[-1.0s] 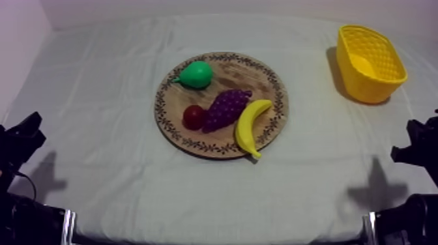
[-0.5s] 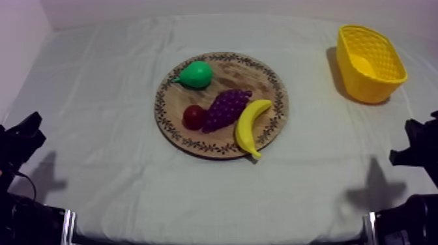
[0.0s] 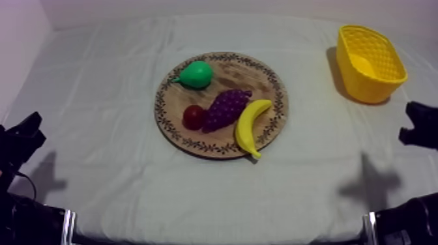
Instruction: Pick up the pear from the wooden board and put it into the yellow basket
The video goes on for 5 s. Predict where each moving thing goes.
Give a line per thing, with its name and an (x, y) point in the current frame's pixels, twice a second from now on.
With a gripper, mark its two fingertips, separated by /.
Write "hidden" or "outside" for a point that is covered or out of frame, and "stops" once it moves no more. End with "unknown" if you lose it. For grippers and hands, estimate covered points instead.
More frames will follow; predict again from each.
green pear: (195, 75) (195, 75) (195, 75) (195, 75) (195, 75) (195, 75) (195, 75) (195, 75) (196, 77) (223, 50) (268, 4)
robot's right gripper: (407, 109)/(408, 109) (405, 28)/(405, 28) outside outside (251, 22)/(253, 18) (223, 47)/(242, 17) (204, 76)/(221, 46) (193, 91)/(210, 61) (195, 91)/(209, 68) (208, 78)/(221, 59) (271, 24)/(288, 9)

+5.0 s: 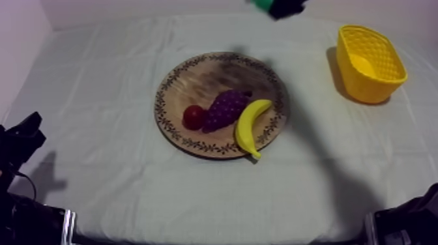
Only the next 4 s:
green pear: (271, 1) hidden (385, 34) (371, 58) (356, 61) stops
robot's right gripper: (277, 16)/(295, 2) outside (381, 35)/(400, 38) (377, 35)/(406, 39) (397, 2)/(416, 7) (426, 34)/(428, 34) (410, 105)/(411, 105) (400, 130)/(401, 130) (398, 127)/(399, 127)

